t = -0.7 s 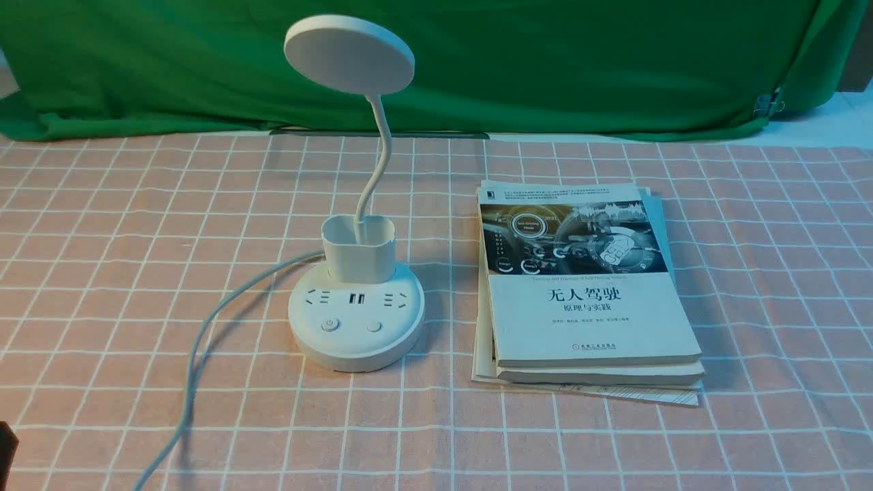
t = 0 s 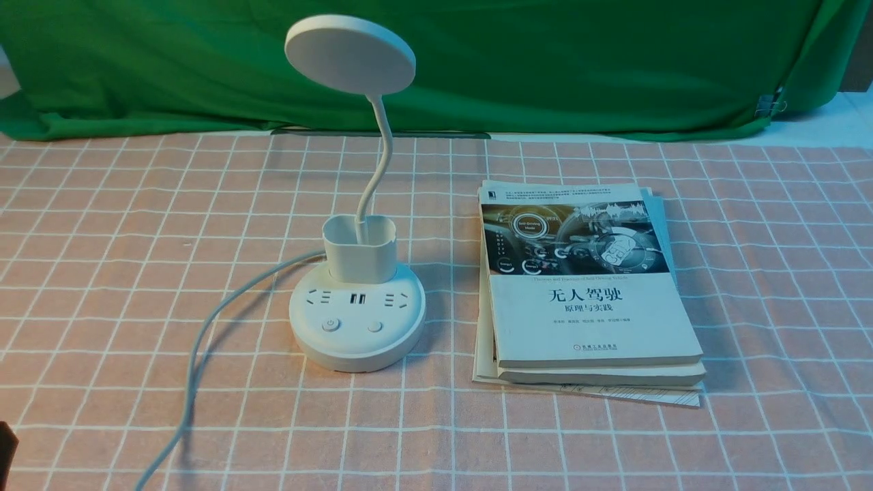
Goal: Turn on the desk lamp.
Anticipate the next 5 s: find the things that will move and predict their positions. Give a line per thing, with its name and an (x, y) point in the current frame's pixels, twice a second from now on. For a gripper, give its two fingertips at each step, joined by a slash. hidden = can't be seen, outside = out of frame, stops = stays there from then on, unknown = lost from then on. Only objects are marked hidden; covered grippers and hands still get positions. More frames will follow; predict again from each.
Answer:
robot's left gripper: outside outside outside outside outside outside (108, 290)/(111, 290) (330, 347)/(332, 348) (371, 321)/(373, 322) (377, 317)/(379, 319) (376, 330)/(378, 331)

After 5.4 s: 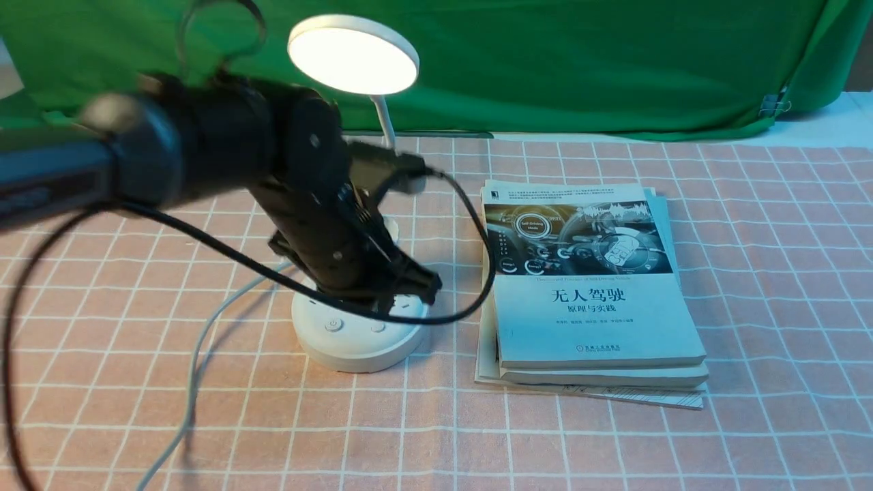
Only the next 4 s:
robot's left gripper: (382, 310)/(384, 311) (257, 317)/(260, 318) (44, 346)/(47, 348) outside outside outside stops

